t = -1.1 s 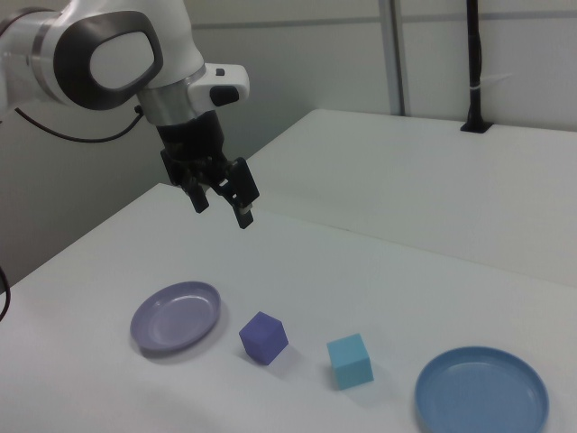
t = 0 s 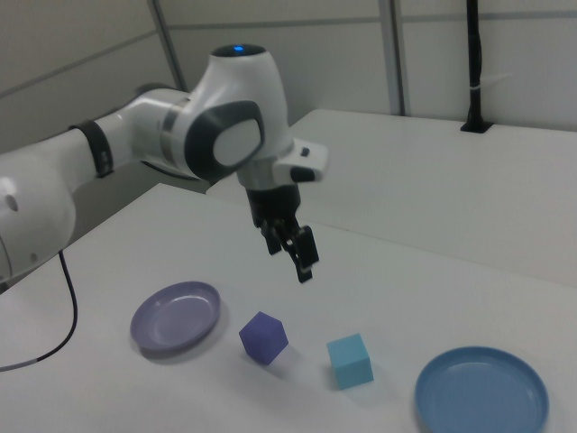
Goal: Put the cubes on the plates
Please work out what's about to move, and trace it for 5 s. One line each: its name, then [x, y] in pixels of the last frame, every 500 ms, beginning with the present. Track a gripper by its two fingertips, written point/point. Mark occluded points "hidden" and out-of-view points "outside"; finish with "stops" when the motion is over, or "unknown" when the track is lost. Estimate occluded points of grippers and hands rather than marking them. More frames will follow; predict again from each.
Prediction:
light blue cube: [350, 362] [350, 362] [350, 362] [350, 362] [350, 362] [367, 369] [408, 386] [448, 403] [476, 408] [485, 397] [485, 397]
gripper: [306, 280]/[278, 255] [321, 346]/[303, 313] [349, 386]/[335, 348] [361, 383]/[346, 345] [350, 374]/[335, 337] [361, 369]/[349, 341] [391, 347]/[380, 324] [464, 401]/[450, 372] [481, 417]/[466, 387] [494, 390]/[471, 343] [369, 315]/[345, 283]

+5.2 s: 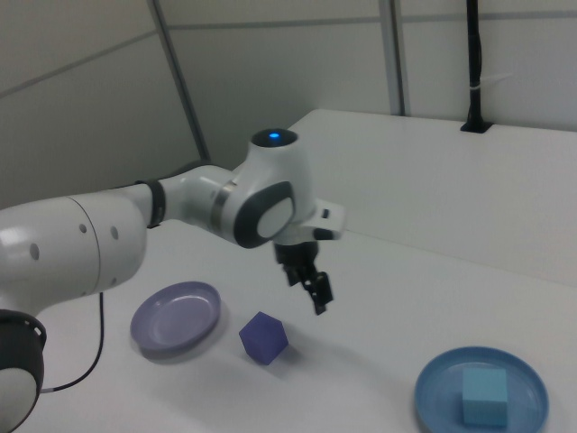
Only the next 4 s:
purple cube: [263, 338] [257, 332] [250, 325] [243, 318] [214, 315] [185, 312] [172, 310] stops
gripper: [320, 312]/[294, 286] [280, 327]/[252, 309] [280, 345]/[252, 331] [256, 325]/[236, 317] [173, 297]/[156, 291] [177, 301]/[155, 293] [187, 272]/[165, 262] [217, 255]/[189, 242] [246, 263]/[217, 247]

